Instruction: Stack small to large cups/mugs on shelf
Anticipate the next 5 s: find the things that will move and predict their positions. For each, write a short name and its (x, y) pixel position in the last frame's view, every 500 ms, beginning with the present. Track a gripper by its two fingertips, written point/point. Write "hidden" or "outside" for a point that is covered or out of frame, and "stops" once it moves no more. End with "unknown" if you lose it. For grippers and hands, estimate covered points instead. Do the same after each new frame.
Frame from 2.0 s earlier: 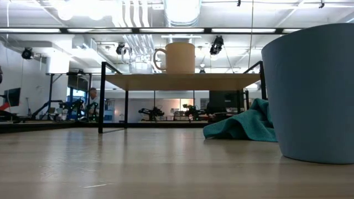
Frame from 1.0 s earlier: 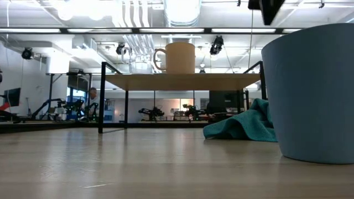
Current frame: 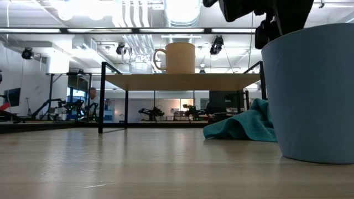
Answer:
blue-gray cup: (327, 93) (327, 93) (313, 89) (281, 39) (226, 8) (216, 16) (220, 27) (227, 43) (225, 49) (224, 55) (222, 55)
robot's right gripper: (274, 62)/(271, 78) (277, 76)/(272, 91) (271, 87)/(269, 91) (265, 48)/(265, 48) (221, 5)/(221, 5) (218, 18)/(218, 18) (220, 27)/(220, 27) (227, 42)/(227, 42) (228, 48)/(228, 48) (222, 55)/(222, 55) (218, 57)/(218, 57)

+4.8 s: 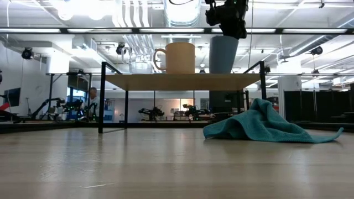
robot's right gripper: (222, 59)/(222, 59) (216, 54)/(216, 54) (215, 56)/(216, 56) (214, 56)/(215, 56) (214, 55)/(214, 56) (214, 56)/(215, 57) (212, 53)/(214, 55) (211, 18)/(215, 22) outside outside outside

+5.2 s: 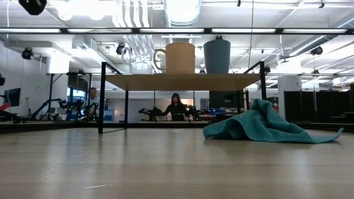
robot's left gripper: outside outside (67, 8)/(65, 2) (73, 23)/(71, 18) (76, 28)/(74, 23) (78, 39)/(77, 34) (79, 43)/(77, 38) (79, 49)/(78, 45) stops
robot's right gripper: outside outside outside (271, 9)/(265, 20) (273, 23)/(268, 33) (273, 28)/(268, 37) (273, 30)/(268, 38) (273, 30)/(269, 38) (278, 12)/(273, 21) outside/(280, 5) outside/(281, 3)

